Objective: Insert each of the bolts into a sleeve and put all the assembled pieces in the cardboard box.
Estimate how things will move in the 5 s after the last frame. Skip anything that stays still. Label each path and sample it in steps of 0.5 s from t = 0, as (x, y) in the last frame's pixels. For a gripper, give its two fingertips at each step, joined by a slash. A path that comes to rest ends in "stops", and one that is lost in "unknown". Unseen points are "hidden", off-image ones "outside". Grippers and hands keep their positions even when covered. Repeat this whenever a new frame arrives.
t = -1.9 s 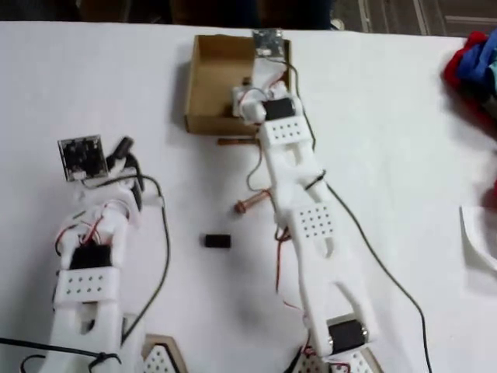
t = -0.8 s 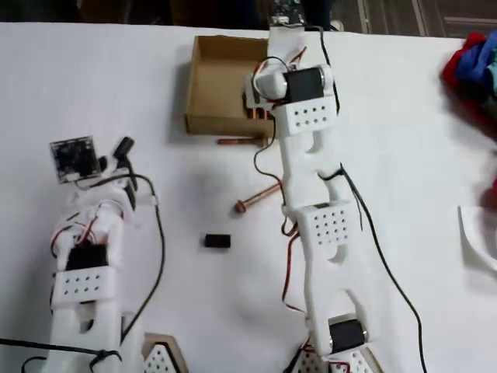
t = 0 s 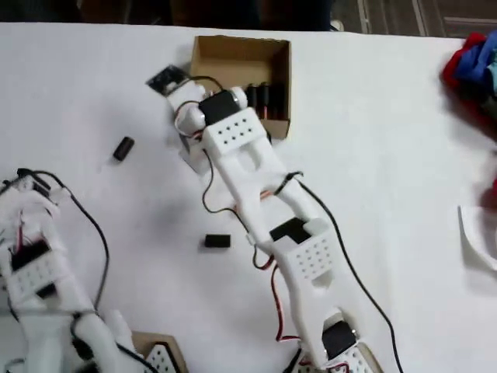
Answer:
black sleeve: (123, 148) hidden hidden hidden hidden hidden (200, 221) (205, 227) (207, 230) hidden hidden
left gripper: (11, 181)/(23, 171) outside outside outside outside outside (29, 198)/(47, 190) (36, 196)/(54, 188) (36, 196)/(55, 188) (16, 211)/(34, 203) (10, 216)/(28, 208)
right gripper: (208, 154)/(194, 165) (146, 157)/(132, 169) (152, 163)/(138, 175) (156, 164)/(140, 174) (155, 156)/(132, 160) (173, 170)/(159, 181) (197, 165)/(184, 176) (206, 182)/(194, 192) (211, 199)/(202, 213) (206, 221)/(200, 239) (205, 222)/(200, 239)

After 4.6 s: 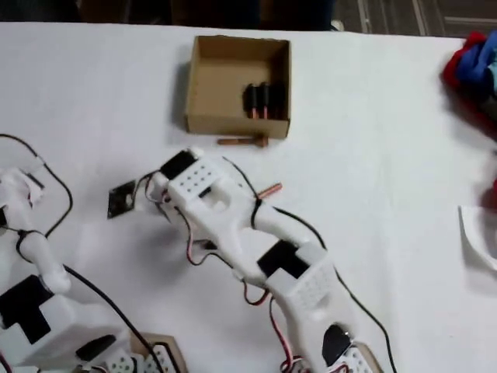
right gripper: (205, 226)/(200, 244) (206, 221)/(200, 238) (206, 216)/(201, 233) (208, 211)/(204, 226) (210, 208)/(207, 223) (214, 204)/(211, 219) stops

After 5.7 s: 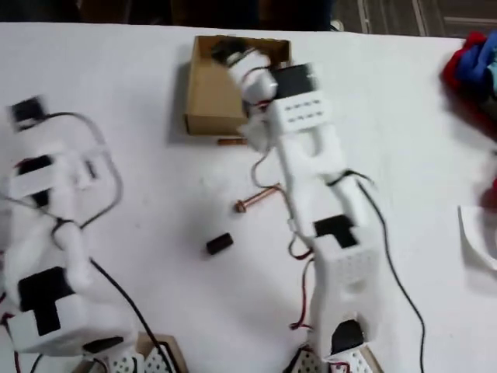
copper bolt: (258, 198) (258, 198) (258, 198) (259, 199) (261, 200) (257, 201) (238, 198) (216, 192) (199, 186) (197, 187) (202, 187)
left gripper: (62, 188)/(81, 183) (157, 190)/(177, 191) (202, 183)/(222, 181) (230, 186)/(248, 183) (241, 195)/(257, 197) (244, 200)/(258, 206) (227, 201)/(241, 207) (206, 197)/(216, 203) (189, 193)/(196, 201) (182, 195)/(191, 207) (180, 190)/(188, 203)
right gripper: (275, 145)/(263, 151) (335, 160)/(323, 164) (359, 186)/(346, 189) (370, 187)/(357, 190) stops

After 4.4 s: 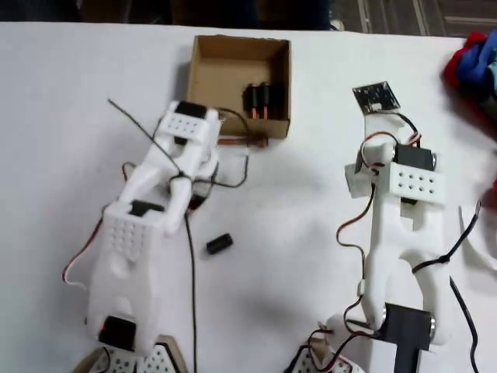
copper bolt: (196, 186) (201, 187) (206, 188) (208, 188) (208, 187) (208, 186) (208, 185) (207, 184) (207, 185) (200, 200) (196, 199)
left gripper: (182, 196)/(192, 208) (180, 191)/(189, 204) (178, 187)/(186, 200) (180, 189)/(191, 202) (185, 197)/(200, 209) (189, 192)/(212, 198) (192, 185)/(224, 184) (196, 177)/(237, 169) (196, 200)/(229, 176) (189, 196)/(203, 204) (186, 196)/(200, 204)

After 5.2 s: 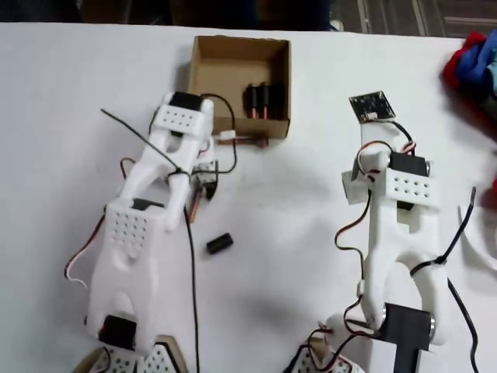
black sleeve: hidden hidden hidden hidden hidden hidden (325, 180) (319, 173) (290, 161) (261, 151) (259, 151)
copper bolt: (196, 199) (199, 197) (198, 197) (197, 197) (198, 197) (199, 185) (198, 142) (172, 155) (193, 137) (221, 113) (228, 115)
left gripper: (185, 194)/(209, 199) (190, 179)/(214, 181) (189, 187)/(212, 190) (189, 190)/(211, 193) (191, 187)/(209, 189) (193, 175)/(205, 176) (192, 128)/(205, 129) (166, 142)/(175, 146) (182, 126)/(192, 126) (206, 105)/(218, 99) (212, 107)/(224, 100)
right gripper: (368, 189)/(355, 192) (368, 189)/(355, 192) (368, 189)/(355, 192) (368, 189)/(355, 192) (369, 189)/(356, 193) (368, 199)/(355, 202) (339, 186)/(326, 190) (326, 174)/(312, 177) (296, 160)/(281, 164) (267, 147)/(252, 153) (266, 146)/(249, 151)

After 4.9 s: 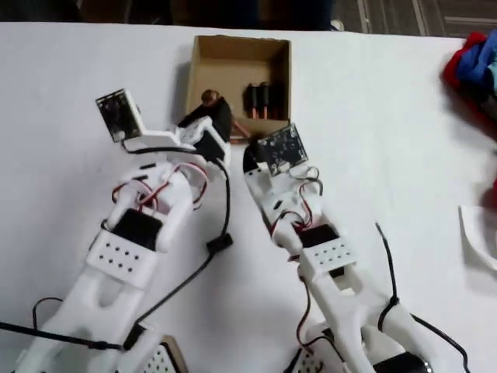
black sleeve: (259, 151) (260, 151) (260, 152) (260, 152) (261, 149) (261, 149) (261, 150) (264, 147) (268, 141) hidden hidden
copper bolt: (227, 114) (232, 118) (237, 121) (240, 121) (233, 108) (240, 114) (248, 122) (255, 123) (261, 121) hidden hidden
left gripper: (211, 106)/(223, 99) (217, 109)/(229, 102) (223, 111)/(236, 105) (227, 111)/(239, 105) (220, 100)/(232, 93) (227, 104)/(239, 97) (236, 111)/(248, 104) (244, 114)/(255, 107) (251, 113)/(285, 105) (255, 114)/(302, 102) (212, 124)/(255, 113)
right gripper: (266, 146)/(249, 151) (266, 147)/(250, 152) (266, 147)/(250, 152) (267, 147)/(250, 153) (268, 146)/(251, 151) (268, 146)/(252, 150) (268, 146)/(253, 151) (271, 144)/(256, 149) (274, 139)/(260, 145) (282, 135)/(267, 140) (289, 124)/(274, 128)

